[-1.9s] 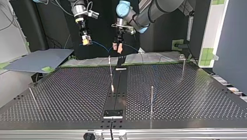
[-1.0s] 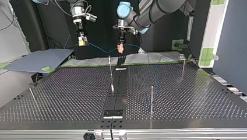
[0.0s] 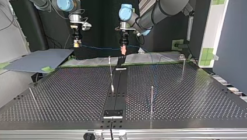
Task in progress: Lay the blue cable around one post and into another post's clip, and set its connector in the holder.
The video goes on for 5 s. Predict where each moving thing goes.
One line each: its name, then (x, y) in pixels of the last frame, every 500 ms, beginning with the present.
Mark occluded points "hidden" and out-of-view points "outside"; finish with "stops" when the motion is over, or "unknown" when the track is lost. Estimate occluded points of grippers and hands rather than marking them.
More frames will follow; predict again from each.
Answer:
blue cable: (131, 46) (132, 47) (132, 48) (132, 48) (131, 53) (130, 54) (129, 56) (129, 58) (129, 60) (129, 62) (129, 63)
robot's left gripper: (123, 49) (123, 50) (124, 50) (125, 50) (122, 54) (122, 54) (121, 56) (121, 59) (122, 60) (122, 61) (123, 62)
robot's right gripper: (78, 45) (79, 46) (81, 49) (81, 49) (80, 51) (77, 52) (77, 52) (77, 52) (77, 54) stops

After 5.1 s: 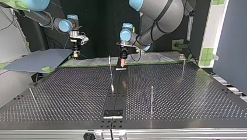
robot's left gripper: (123, 62) (121, 59) (119, 61) (121, 59) (120, 57) (117, 55) (116, 56) (114, 55) (112, 54) stops

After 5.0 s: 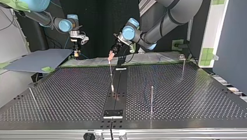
robot's left gripper: (112, 54) (112, 54) (113, 55) (115, 51) (123, 49) (131, 63) (141, 68) (151, 67) (154, 72) (153, 73) (152, 74)

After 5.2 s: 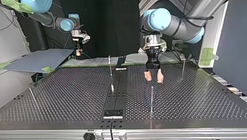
blue cable: (127, 62) (127, 62) (127, 63) (125, 64) (124, 65) (122, 65) (121, 66) (119, 66) (117, 66) (116, 66) (114, 65)
robot's left gripper: (153, 75) (157, 83) (165, 91) (176, 96) (173, 96) (172, 96) (171, 96) (169, 96) stops
robot's right gripper: (80, 53) (80, 53) (80, 53) (78, 53) (73, 53) (70, 55) (66, 66) (57, 73) (45, 73) (39, 71) (37, 70)

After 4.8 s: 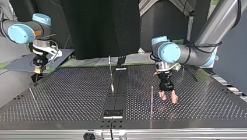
blue cable: (115, 65) (112, 64) (110, 64) stops
robot's right gripper: (40, 69) (30, 71) (30, 75) (34, 78) (32, 79) (34, 79) (37, 78) (30, 79) (30, 79) (31, 81) (30, 81)

